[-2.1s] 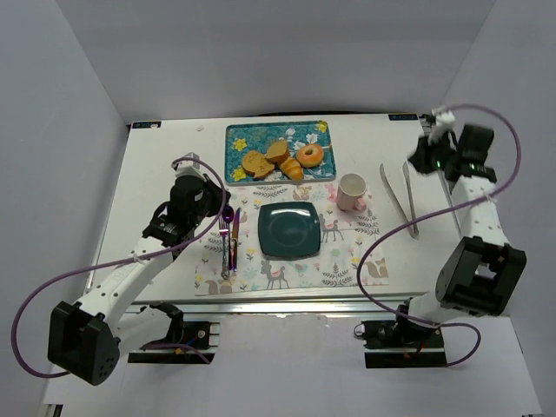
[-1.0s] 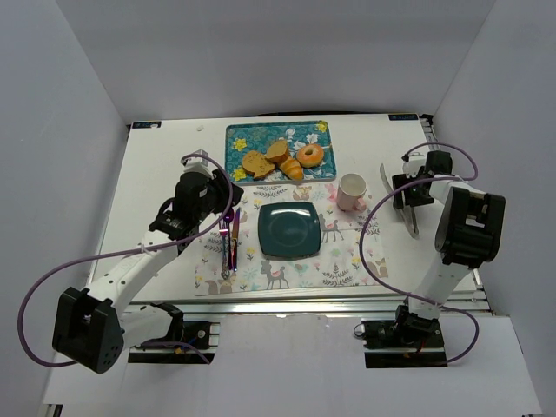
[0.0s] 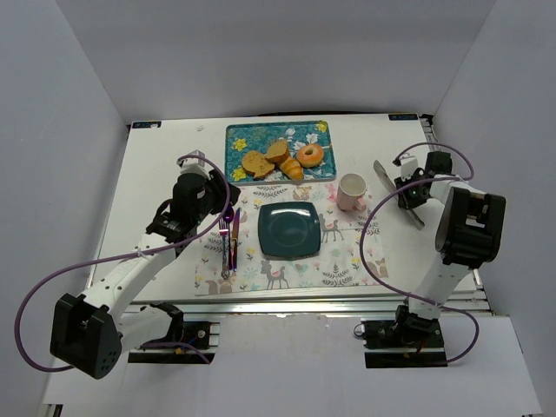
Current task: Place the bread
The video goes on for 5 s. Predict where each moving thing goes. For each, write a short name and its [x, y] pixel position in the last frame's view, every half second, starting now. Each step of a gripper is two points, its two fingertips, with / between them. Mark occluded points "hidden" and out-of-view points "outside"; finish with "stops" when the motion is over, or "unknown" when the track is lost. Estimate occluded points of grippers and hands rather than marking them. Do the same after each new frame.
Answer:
metal tongs: [399, 194] [390, 175] [362, 145] [347, 142] [338, 147] [333, 149] [331, 151] stops
robot's right gripper: [401, 206]/[405, 203] [390, 177]/[393, 175] [348, 157]/[352, 151] [353, 144]/[357, 135] [344, 154]/[345, 144] [345, 154]/[345, 143] [346, 157]/[346, 147] stops

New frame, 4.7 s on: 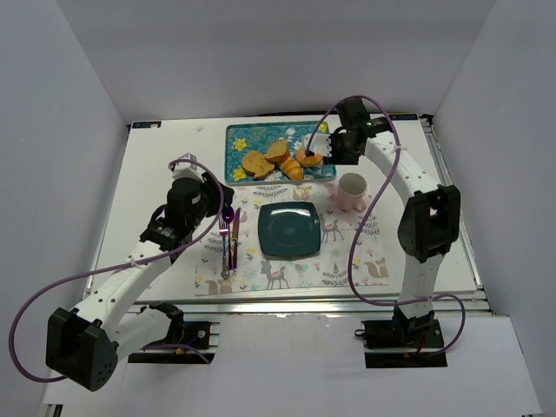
metal tongs: [330, 153] [329, 155] [328, 155] [329, 152] [326, 169] [318, 208] [315, 223] [308, 204] [302, 173] [299, 160] [297, 159]
bagel: [308, 155] [308, 155] [307, 155] [303, 151] [296, 169] [288, 210] [284, 228] stops
robot's right gripper: [344, 160]/[343, 149] [344, 160]/[343, 149] [343, 159]/[343, 152] [342, 145]/[342, 142] [337, 196]/[336, 192] [335, 225]/[334, 216] [335, 225]/[333, 213] [332, 216]/[330, 208] [312, 169]/[312, 161] [311, 158]/[310, 148] [313, 161]/[311, 151]

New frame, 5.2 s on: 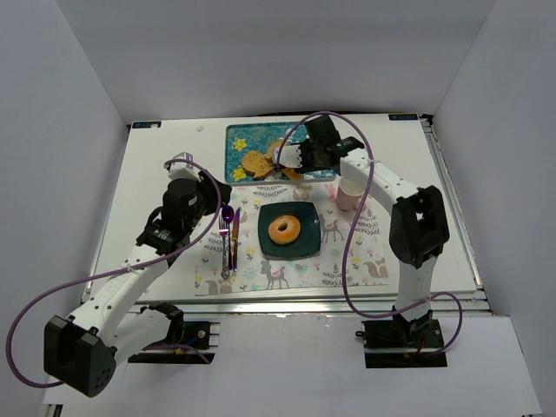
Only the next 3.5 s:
metal tongs: [297, 158] [297, 157] [306, 168] [318, 216] [316, 223] [315, 216] [359, 169] [400, 191]
bread slice: [277, 151] [278, 150] [277, 157] [285, 210] [286, 216] stops
robot's right gripper: [313, 161]/[312, 150] [314, 154]/[313, 149] [324, 162]/[324, 159] [338, 218]/[338, 214] [339, 230]/[338, 217] [333, 218]/[333, 208] [384, 159]/[386, 158] [397, 202]/[403, 202]

